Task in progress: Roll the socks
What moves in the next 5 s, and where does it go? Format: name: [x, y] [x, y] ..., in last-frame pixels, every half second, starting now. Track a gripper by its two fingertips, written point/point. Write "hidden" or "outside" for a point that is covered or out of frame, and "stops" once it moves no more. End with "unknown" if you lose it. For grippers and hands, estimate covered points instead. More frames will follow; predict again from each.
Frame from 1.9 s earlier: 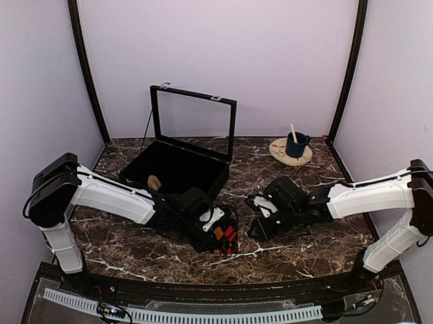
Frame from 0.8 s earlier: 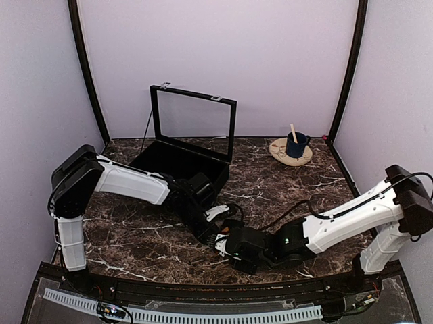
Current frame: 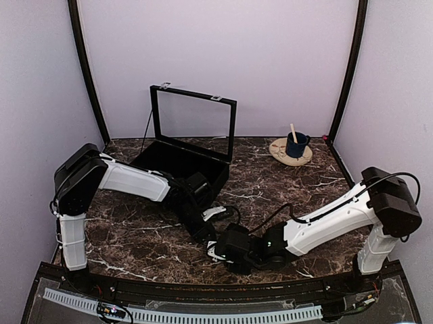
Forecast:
right gripper: [217, 242]/[219, 254] [218, 240]/[220, 252] [224, 241]/[227, 252] [222, 240]/[225, 251] [217, 240]/[221, 250] [223, 241]/[227, 252] [230, 241]/[234, 252] [227, 243]/[231, 253] [220, 244]/[224, 255] [221, 245]/[226, 255] [224, 247]/[228, 256]

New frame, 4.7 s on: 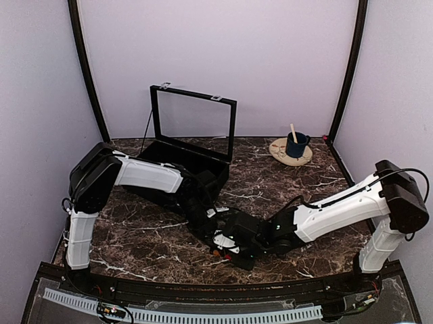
black argyle socks with red and orange diamonds: [225, 245] [225, 245] [225, 245] [225, 245] hidden hidden hidden [225, 245] [225, 248] [226, 253] [234, 254]
left gripper: [216, 248]/[221, 244] [217, 249]/[222, 245] [217, 249]/[222, 245] [216, 248]/[221, 244] [216, 248]/[221, 244] [216, 248]/[220, 244] [215, 248]/[220, 244] [215, 248]/[220, 243] [212, 245]/[218, 239] [192, 239]/[200, 236] [197, 251]/[205, 247]
right gripper: [223, 246]/[227, 256] [225, 247]/[229, 257] [227, 245]/[232, 255] [222, 248]/[226, 257] [219, 248]/[223, 258] [218, 248]/[222, 257] [220, 247]/[224, 257] [221, 247]/[225, 256] [222, 250]/[227, 257] [223, 255]/[229, 261] [234, 256]/[238, 262]

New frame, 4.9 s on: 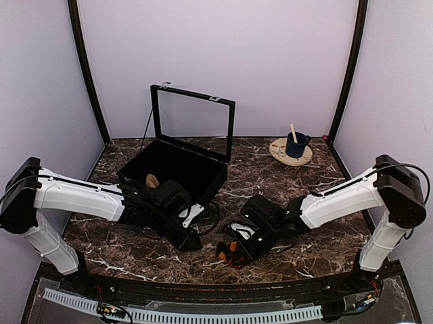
black argyle socks with red and orange diamonds: [231, 254] [239, 255] [246, 255] [248, 256] [249, 258] [251, 260] [252, 261] hidden hidden [231, 261] [230, 259]
left gripper: [194, 250]/[202, 246] [208, 251]/[216, 247] [232, 254]/[239, 246] [242, 261]/[248, 249] [251, 263]/[255, 252] [258, 265]/[262, 254] [262, 266]/[266, 256] [260, 265]/[264, 256] [242, 265]/[247, 257] [229, 264]/[237, 259] [224, 264]/[232, 260]
right gripper: [231, 256]/[236, 262] [240, 257]/[245, 263] [245, 257]/[251, 262] [248, 255]/[253, 261] [252, 254]/[258, 260] [257, 254]/[262, 260] [261, 255]/[267, 261] [265, 253]/[272, 258] [258, 245]/[264, 251] [253, 239]/[259, 245] [258, 237]/[265, 243]

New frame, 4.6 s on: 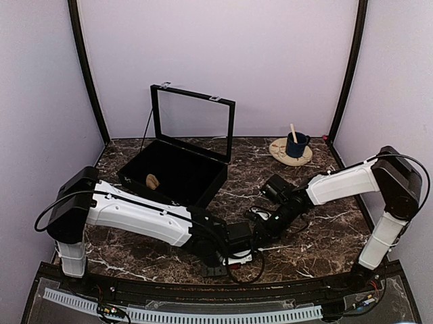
right gripper: [252, 238]/[258, 244] [260, 237]/[267, 243] [265, 237]/[274, 243] [252, 242]/[259, 251] [240, 247]/[244, 259] [231, 250]/[234, 264] [228, 253]/[230, 266] [224, 256]/[225, 268] [223, 255]/[225, 267] stops

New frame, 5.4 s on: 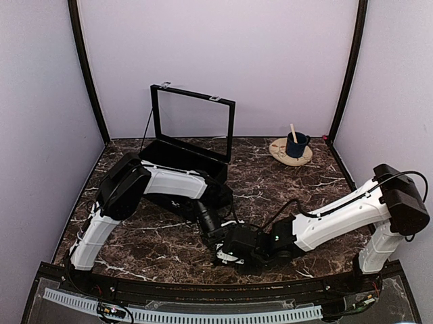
black argyle socks with red and orange diamonds: [227, 257] [227, 257] [226, 258] [224, 259] [224, 259] [223, 260] [223, 260] [221, 259] [218, 259] [213, 263] [215, 261]
left gripper: [222, 259]/[228, 255] [221, 259]/[227, 255] [219, 260]/[226, 256] [218, 261]/[224, 257] [217, 261]/[223, 257] [217, 261]/[223, 257] [216, 261]/[223, 257] [213, 260]/[220, 256] [206, 256]/[214, 252] [193, 255]/[201, 250] [181, 257]/[189, 253]
right gripper: [224, 251]/[227, 263] [224, 251]/[227, 262] [225, 251]/[227, 262] [224, 253]/[227, 264] [220, 255]/[223, 266] [218, 256]/[222, 267] [218, 256]/[222, 267] [218, 255]/[221, 266] [215, 256]/[219, 265] [211, 260]/[217, 268] [214, 260]/[220, 266]

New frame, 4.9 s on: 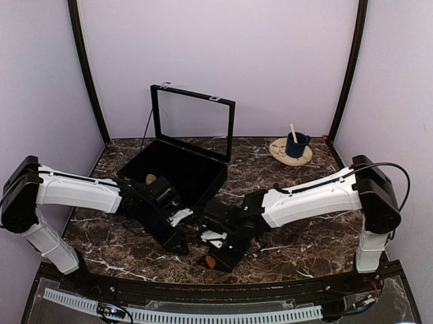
left gripper: [181, 256]/[189, 252] [186, 265]/[193, 259] [206, 269]/[214, 258] [217, 270]/[222, 258] [227, 270]/[231, 258] [232, 271]/[235, 259] [229, 272]/[234, 260] [218, 271]/[226, 262] [210, 269]/[220, 262] [208, 264]/[216, 259] [206, 259]/[213, 254]
right gripper: [213, 260]/[219, 266] [216, 259]/[223, 265] [222, 261]/[228, 265] [224, 260]/[230, 264] [226, 259]/[232, 264] [227, 258]/[233, 263] [230, 255]/[236, 260] [230, 247]/[237, 252] [232, 242]/[239, 247] [235, 242]/[241, 249] [237, 243]/[243, 252]

